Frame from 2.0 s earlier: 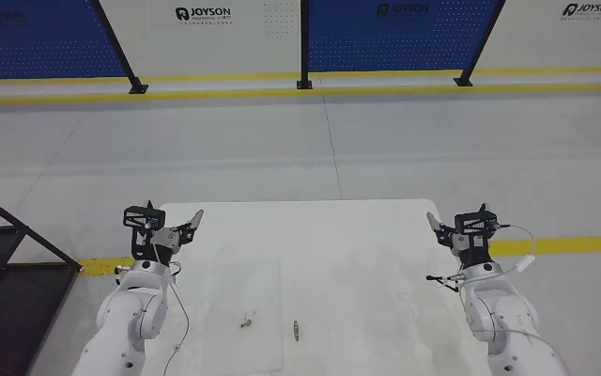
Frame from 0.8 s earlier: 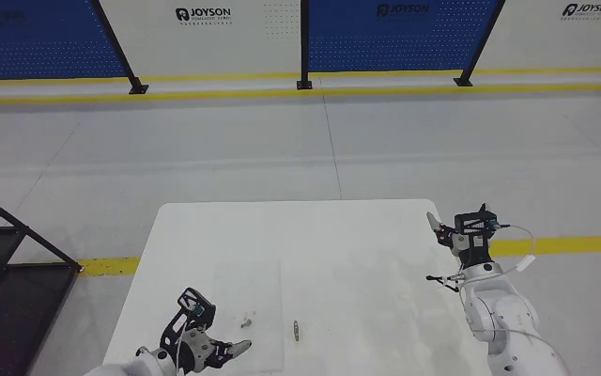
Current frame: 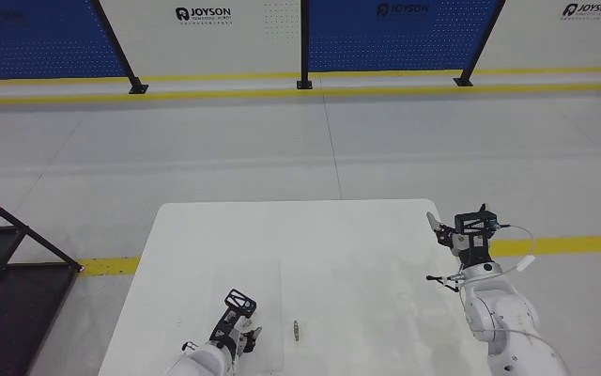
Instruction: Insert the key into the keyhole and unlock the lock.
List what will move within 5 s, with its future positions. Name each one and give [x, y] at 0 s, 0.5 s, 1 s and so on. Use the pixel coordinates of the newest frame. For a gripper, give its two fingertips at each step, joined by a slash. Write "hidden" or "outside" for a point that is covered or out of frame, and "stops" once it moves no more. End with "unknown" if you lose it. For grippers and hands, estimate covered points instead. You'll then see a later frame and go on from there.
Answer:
small silver key: [247, 323] [247, 323] hidden hidden [249, 295] [239, 285] stops
robot's left gripper: [232, 313]/[264, 333] [237, 310]/[259, 323] [245, 314]/[251, 318] [249, 313]/[249, 313] [251, 288]/[252, 289] [239, 277]/[239, 278] stops
robot's right gripper: [426, 216]/[486, 209] [426, 216]/[486, 209] [426, 216]/[486, 209] [426, 216]/[486, 209] [426, 216]/[486, 209] [423, 220]/[483, 212] [350, 320]/[390, 279] outside/[331, 317] outside/[323, 319] [288, 359]/[321, 314] [285, 350]/[312, 318]

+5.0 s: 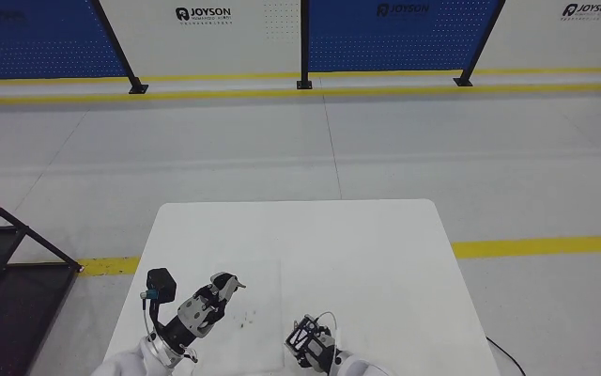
small silver key: [239, 284] [239, 283] [239, 280] [241, 271] [241, 266] [242, 260] [253, 265] [276, 267] [287, 266] stops
brass padlock: [296, 331] [299, 328] [309, 307] [326, 289] [331, 283] [324, 275] [310, 268] stops
robot's left gripper: [237, 277]/[237, 277] [237, 277]/[237, 277] [237, 273]/[238, 274] [234, 262]/[234, 262] [235, 260]/[235, 261] [230, 253]/[229, 253] [244, 259]/[244, 259] [268, 261]/[268, 261] [278, 259]/[278, 259] [281, 258]/[281, 258] [284, 256]/[284, 257]
robot's right gripper: [285, 350]/[312, 318] [296, 328]/[297, 327] [303, 308]/[304, 307] [325, 284]/[326, 283] [326, 282]/[327, 282] [320, 271]/[321, 270] [304, 265]/[304, 264] stops

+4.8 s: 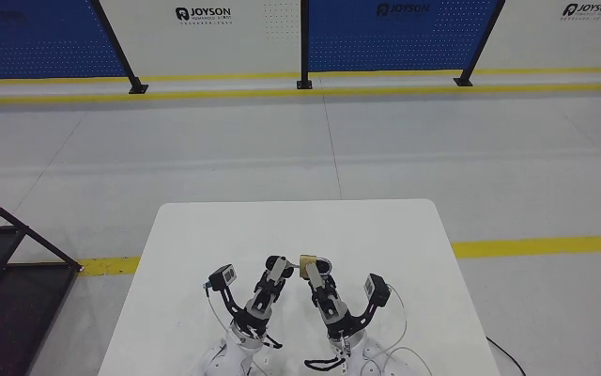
robot's left gripper: [284, 257]/[284, 257] [285, 257]/[285, 257] [289, 257]/[289, 257] [288, 253]/[282, 265] [281, 257]/[277, 268] [283, 263]/[282, 266] [286, 265]/[286, 265] [288, 269]/[288, 269] stops

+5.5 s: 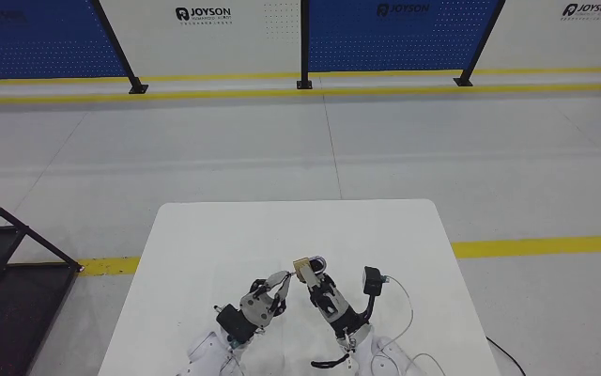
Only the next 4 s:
small silver key: [295, 273] [296, 271] [297, 270] [306, 267] hidden hidden hidden [256, 325] [260, 326]
brass padlock: [307, 268] [310, 267] [312, 267] [322, 264] [304, 279] [280, 298] [255, 318] [262, 315] [269, 315]
robot's left gripper: [291, 274]/[291, 274] [291, 275]/[292, 276] [290, 271]/[291, 272] [234, 247]/[285, 286] [192, 245]/[237, 278] [188, 259]/[200, 283] [184, 256]/[194, 279] stops
robot's right gripper: [302, 265]/[302, 264] [301, 266]/[302, 265] [303, 265]/[303, 264] [315, 260]/[315, 259] [282, 289]/[283, 288] [247, 325]/[248, 324] [234, 337]/[257, 317] [237, 347]/[268, 313] [245, 357]/[273, 316]

